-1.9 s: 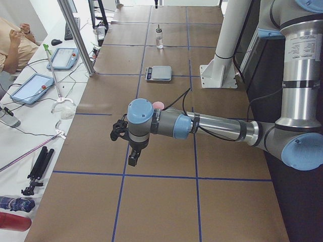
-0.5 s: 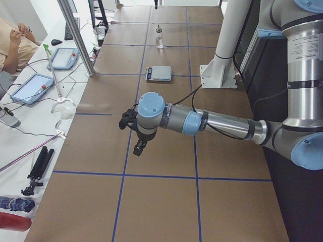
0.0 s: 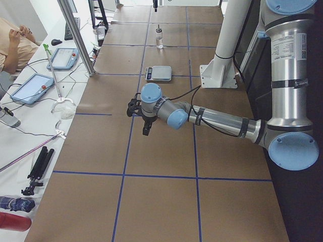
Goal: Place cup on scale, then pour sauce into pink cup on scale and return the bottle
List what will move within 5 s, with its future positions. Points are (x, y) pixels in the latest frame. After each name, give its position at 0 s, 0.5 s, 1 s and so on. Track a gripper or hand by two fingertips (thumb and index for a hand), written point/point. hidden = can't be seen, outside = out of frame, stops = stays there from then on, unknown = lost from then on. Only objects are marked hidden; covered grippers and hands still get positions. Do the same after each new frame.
pink cup: hidden hidden (158, 109) (158, 109) (158, 109) (159, 101) (160, 77) (160, 66) stops
robot's left gripper: (147, 133)/(152, 119) (151, 119)/(154, 107) (154, 118)/(157, 106) (157, 118)/(160, 107) (158, 117)/(161, 108) (160, 110)/(160, 109) (159, 81)/(159, 81) (161, 68)/(161, 67) (160, 66)/(160, 65) (161, 68)/(161, 68) (161, 69)/(161, 67)

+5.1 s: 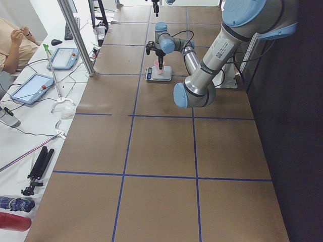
robot's left gripper: (161, 69)/(162, 66) (163, 66)/(163, 57) (159, 65)/(160, 55) (151, 69)/(153, 60) (145, 73)/(148, 64) (144, 74)/(147, 64) (144, 75)/(147, 66) (140, 85)/(145, 76) (136, 97)/(142, 88) stops
robot's right gripper: (159, 17)/(157, 13) (160, 19)/(158, 16) (165, 26)/(161, 23) (169, 36)/(165, 33) (168, 39)/(165, 35) (166, 40)/(164, 35) (166, 41)/(165, 35) (165, 43)/(164, 37) (165, 44)/(164, 38) (163, 42)/(162, 37) (160, 41)/(160, 36)

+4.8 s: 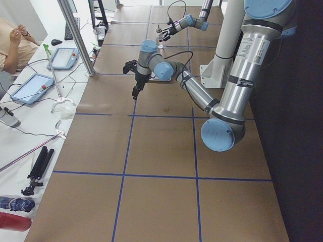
clear glass sauce bottle: (159, 38) (159, 38) (158, 38) (158, 36) (157, 34) (157, 34) (158, 36) (158, 38) (159, 41) (160, 44) (160, 45)
hand on the left: (19, 31)/(21, 29) (19, 31)/(19, 29) (18, 32)/(18, 29) (18, 32)/(18, 29) (19, 31)/(19, 28) (19, 31)/(19, 28) (19, 31)/(20, 29) (19, 32)/(21, 30) (17, 30)/(17, 27) (9, 22)/(6, 19) (10, 21)/(8, 19)
robot's right gripper: (161, 42)/(161, 36) (159, 43)/(159, 38) (157, 44)/(157, 39) (156, 41)/(156, 37) (155, 36)/(155, 32) (153, 40)/(153, 35) (154, 45)/(153, 38) (154, 47)/(154, 40) (157, 49)/(155, 42) (160, 51)/(158, 43) (160, 51)/(158, 44)

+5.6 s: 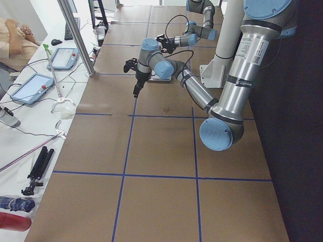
clear glass sauce bottle: (159, 44) (159, 45) (159, 46) (159, 46) (158, 43) (158, 41) (158, 39) (158, 39) (159, 38) (160, 37) (162, 35)
hand on the left: (15, 24)/(17, 23) (16, 27)/(18, 26) (17, 30)/(20, 29) stops
robot's right gripper: (157, 49)/(154, 42) (155, 52)/(153, 45) (154, 50)/(152, 44) (153, 48)/(151, 42) (153, 44)/(151, 39) (154, 43)/(152, 37) (155, 40)/(153, 34) (156, 43)/(154, 36) (158, 45)/(156, 37) (159, 42)/(158, 35) (160, 39)/(159, 34)

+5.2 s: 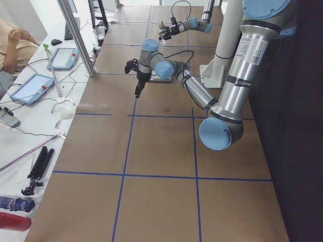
robot's right gripper: (160, 40)/(160, 35) (159, 40)/(159, 36) (159, 41)/(159, 38) (159, 42)/(159, 38) (159, 42)/(159, 39) (159, 44)/(159, 39) (160, 44)/(160, 39) (163, 46)/(163, 40) (165, 45)/(164, 40) (169, 43)/(168, 38) (172, 40)/(170, 35)

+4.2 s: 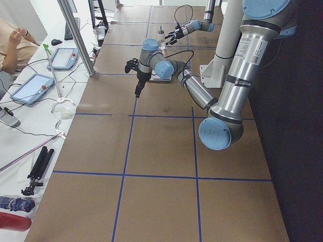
robot's left gripper: (138, 97)/(143, 88) (138, 97)/(143, 88) (138, 98)/(143, 88) (138, 98)/(143, 89) (139, 102)/(145, 92) (128, 116)/(136, 104) (118, 149)/(127, 133) (120, 160)/(129, 143) (131, 170)/(138, 151) (134, 184)/(139, 165) (134, 177)/(140, 160)
robot's right gripper: (167, 44)/(166, 39) (171, 42)/(169, 37) (171, 39)/(169, 34) (163, 31)/(162, 27) (149, 20)/(147, 14) (147, 6)/(145, 2) (153, 4)/(151, 0) (157, 6)/(155, 2) (159, 6)/(157, 2) (157, 6)/(155, 2) (159, 7)/(158, 2)

